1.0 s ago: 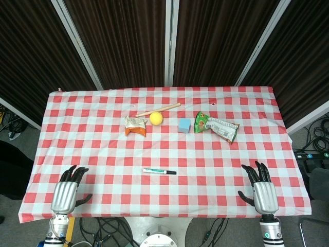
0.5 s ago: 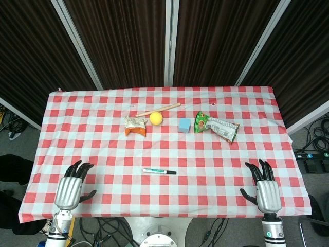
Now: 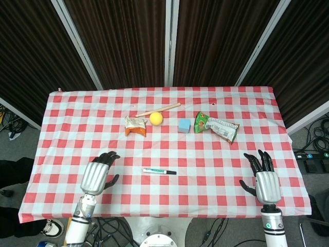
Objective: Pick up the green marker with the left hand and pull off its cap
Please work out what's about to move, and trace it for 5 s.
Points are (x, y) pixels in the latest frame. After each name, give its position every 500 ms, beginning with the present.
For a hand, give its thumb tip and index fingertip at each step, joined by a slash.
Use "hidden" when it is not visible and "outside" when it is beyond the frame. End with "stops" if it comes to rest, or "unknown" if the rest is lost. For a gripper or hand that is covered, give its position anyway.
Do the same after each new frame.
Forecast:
green and white marker: (156, 171) (156, 171) (156, 171) (156, 171) (156, 171) (156, 170) (160, 167) (167, 163) (172, 162) stops
black marker cap: (171, 172) (171, 172) (171, 172) (171, 172) (171, 172) (172, 171) (176, 166) (183, 161) (188, 160) stops
left robot hand: (118, 175)/(120, 157) (151, 169)/(154, 156) (155, 171)/(159, 158) (155, 172)/(159, 163) (155, 172)/(158, 166) (155, 172)/(158, 166) (158, 170)/(162, 161) (164, 167)/(168, 155) (169, 166)/(173, 153) stops
right robot hand: (240, 181)/(244, 154) (241, 176)/(245, 149) (239, 176)/(243, 149) (239, 177)/(243, 150) (239, 177)/(243, 150) (239, 177)/(243, 150) (232, 174)/(234, 150) (215, 168)/(212, 152) (196, 163)/(193, 155) (188, 162)/(186, 158) (187, 162)/(186, 158)

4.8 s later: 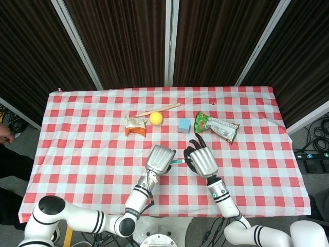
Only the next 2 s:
green and white marker: (174, 162) (173, 162) (161, 160) (150, 159) (148, 160)
black marker cap: (190, 161) (189, 161) hidden hidden (203, 158)
left robot hand: (171, 166)/(175, 153) (169, 166)/(173, 153) (157, 163)/(162, 151) (147, 161)/(151, 150) (144, 161)/(148, 149)
right robot hand: (188, 162)/(186, 158) (187, 162)/(186, 158) (197, 160)/(196, 155) (205, 158)/(204, 153) (203, 162)/(200, 156)

